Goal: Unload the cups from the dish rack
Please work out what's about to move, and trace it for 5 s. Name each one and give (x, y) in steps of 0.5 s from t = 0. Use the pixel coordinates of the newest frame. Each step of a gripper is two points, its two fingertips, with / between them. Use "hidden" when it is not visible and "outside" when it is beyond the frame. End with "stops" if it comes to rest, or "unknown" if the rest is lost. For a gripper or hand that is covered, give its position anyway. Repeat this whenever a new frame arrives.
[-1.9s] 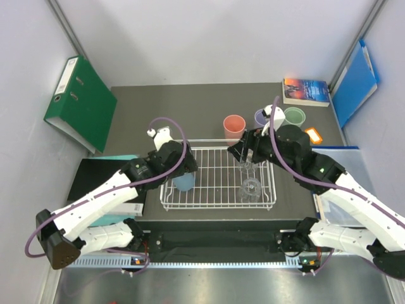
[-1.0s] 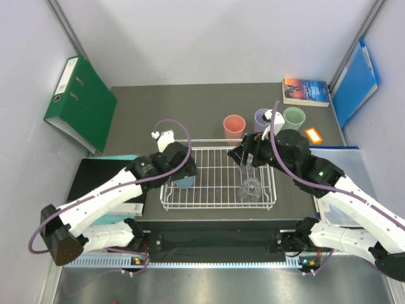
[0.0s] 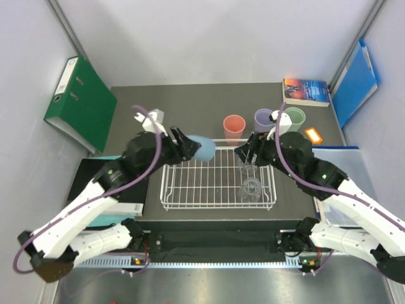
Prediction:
blue plastic cup: (200, 148) (223, 149) (229, 149) (232, 145) (237, 131) (210, 118) (209, 125) (210, 132) (209, 134) stops
robot's left gripper: (185, 148)/(199, 144) (217, 149)/(221, 144) (218, 147)/(222, 143) (220, 145)/(223, 141) (210, 138)/(220, 130) (169, 140)/(191, 130) (162, 148)/(184, 139) (162, 153)/(184, 145) (164, 155)/(186, 147) (164, 155)/(186, 147) (185, 145)/(208, 143)
robot's right gripper: (236, 149)/(250, 147) (235, 146)/(244, 142) (241, 146)/(251, 142) (230, 151)/(240, 147) (230, 143)/(231, 142) (193, 102)/(194, 102) (200, 129)/(201, 129) (202, 137)/(203, 137) (200, 137)/(204, 136) (189, 119)/(201, 119) (243, 104)/(259, 103)

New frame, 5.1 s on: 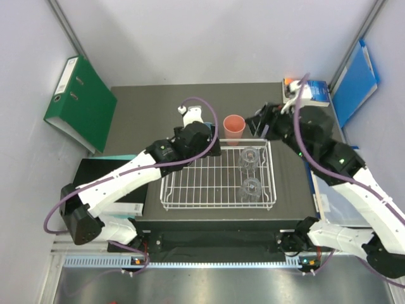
clear faceted cup: (249, 160) (248, 160) (246, 159) (242, 157) (243, 152) (247, 135) (237, 137) (225, 139) (212, 134) (194, 120) (174, 110)
robot's left gripper: (194, 146)/(218, 144) (181, 157)/(203, 150) (175, 162)/(197, 154) (174, 162)/(196, 153) (173, 162)/(195, 154) (182, 152)/(202, 143) (210, 140)/(214, 132) (218, 141)/(219, 135) (220, 139)/(220, 139) (201, 108)/(202, 107) (179, 108)/(181, 107)
robot's right gripper: (246, 120)/(262, 118) (246, 163)/(265, 160) (239, 163)/(258, 159) (237, 157)/(256, 153) (240, 155)/(255, 152) (246, 133)/(262, 131) (232, 134)/(238, 135) (220, 138)/(224, 138) (220, 140)/(224, 140) (239, 132)/(256, 131) (249, 136)/(272, 136)

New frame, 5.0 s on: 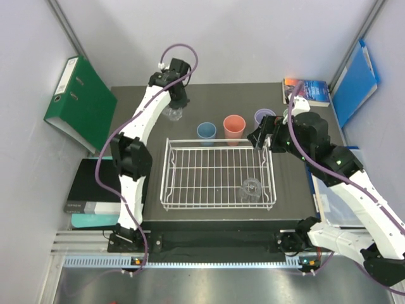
clear faceted cup: (174, 110) (173, 124) (176, 136) (175, 137) (175, 137) (175, 137) (175, 137) hidden hidden hidden hidden
clear faceted cup: (251, 190) (251, 190) (251, 190) (251, 190) (251, 190) (250, 191) (250, 185) (254, 139) (244, 130) (233, 130) (228, 130)
robot's left gripper: (179, 108)/(181, 107) (178, 126)/(180, 125) (180, 138)/(183, 137) (173, 119)/(189, 113) (183, 111)/(200, 104) (186, 133)/(203, 127) (183, 132)/(200, 126) (192, 132)/(207, 125) (216, 126)/(220, 121) (226, 129)/(226, 125) (229, 129)/(229, 129)
robot's right gripper: (249, 136)/(272, 136) (250, 140)/(272, 140) (249, 145)/(272, 145) (250, 146)/(272, 144) (245, 180)/(267, 173) (241, 191)/(263, 183) (243, 187)/(257, 182) (253, 135)/(267, 135) (242, 124)/(244, 128) (238, 124)/(238, 127) (237, 126)/(237, 129)

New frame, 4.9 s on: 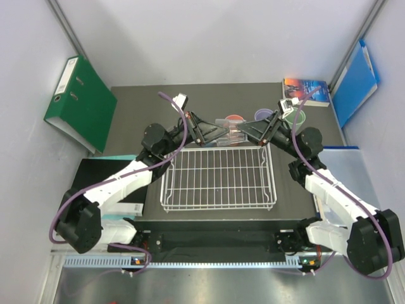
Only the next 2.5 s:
clear faceted cup: (230, 132) (210, 117) (172, 112) (171, 119) (173, 125) (175, 129)
robot's left gripper: (229, 129)/(229, 129) (214, 113)/(214, 113) (178, 108)/(179, 108) (175, 117)/(176, 116) (179, 120)/(180, 120) (182, 124)/(183, 124)
robot's right gripper: (237, 125)/(236, 129) (242, 118)/(251, 121) (256, 130)/(276, 134) (257, 133)/(278, 137) stops

